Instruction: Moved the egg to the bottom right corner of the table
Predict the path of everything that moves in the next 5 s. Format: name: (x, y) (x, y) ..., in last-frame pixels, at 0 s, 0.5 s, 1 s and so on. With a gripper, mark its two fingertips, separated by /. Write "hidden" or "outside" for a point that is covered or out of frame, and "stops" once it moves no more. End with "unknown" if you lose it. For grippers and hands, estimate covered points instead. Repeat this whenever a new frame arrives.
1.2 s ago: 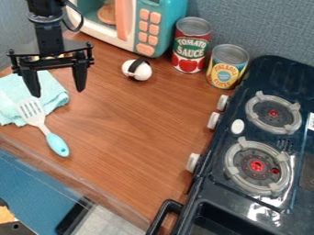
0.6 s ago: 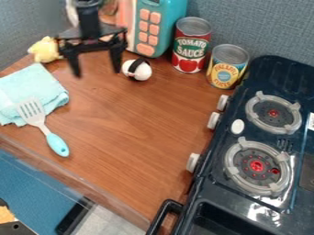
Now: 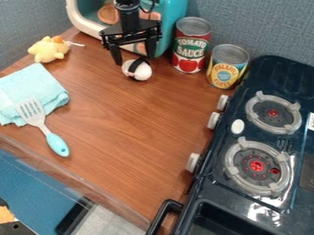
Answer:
white egg-shaped toy with black band: (137, 70) (142, 74) (143, 76) (166, 66) (171, 117) (155, 139) (139, 161) (132, 169) stops
black robot gripper: (119, 65)/(151, 57) (127, 80)/(158, 78) (131, 84)/(154, 81) (153, 74)/(179, 75) (157, 121)/(185, 129) (139, 137)/(172, 145) (120, 152)/(158, 161) (112, 148)/(153, 158) (110, 132)/(152, 143) (109, 116)/(151, 127) (108, 113)/(151, 124)

